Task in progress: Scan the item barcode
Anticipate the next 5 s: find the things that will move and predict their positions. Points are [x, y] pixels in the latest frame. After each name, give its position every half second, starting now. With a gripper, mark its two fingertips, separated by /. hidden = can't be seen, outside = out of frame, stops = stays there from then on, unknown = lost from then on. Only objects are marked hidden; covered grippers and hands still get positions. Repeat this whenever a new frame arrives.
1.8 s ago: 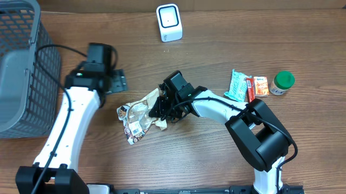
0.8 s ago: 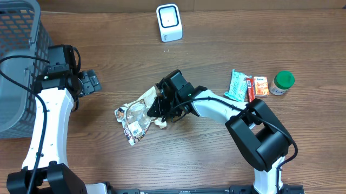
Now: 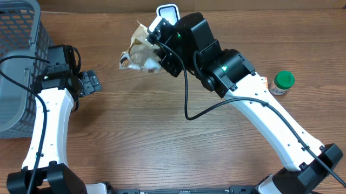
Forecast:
beige and brown snack pouch: [142, 50] [147, 19] [153, 3] [159, 10] [161, 15] [161, 15] [164, 14] [168, 12] [188, 73] [196, 105] [196, 105]
robot's right gripper: [156, 52]/[160, 46] [154, 14]/[158, 8] [166, 0]/outside [166, 12]/[169, 8] [166, 23]/[170, 19] [164, 21]/[168, 17] [164, 19]/[168, 16] [179, 14]/[185, 11] [204, 90]/[212, 87] [202, 95]/[226, 85] [202, 95]/[227, 85]

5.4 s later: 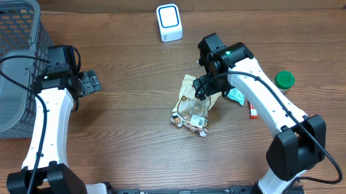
robot's right gripper: [202, 95]/[227, 85] [202, 94]/[227, 83] [213, 82]/[243, 70] [247, 86]/[287, 75] [299, 144]/[345, 130] [272, 131]/[310, 122] [261, 109]/[296, 99] [252, 106]/[282, 99] [244, 109]/[270, 107] stops

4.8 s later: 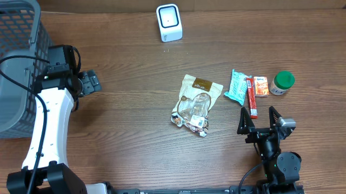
robot's left gripper: [65, 95]/[91, 84] [65, 95]/[91, 84] [51, 88]/[81, 75] [20, 105]/[57, 86] [29, 119]/[65, 101] [47, 140]/[79, 124] [45, 125]/[76, 112] [61, 113]/[89, 104] [79, 118]/[107, 112] stops

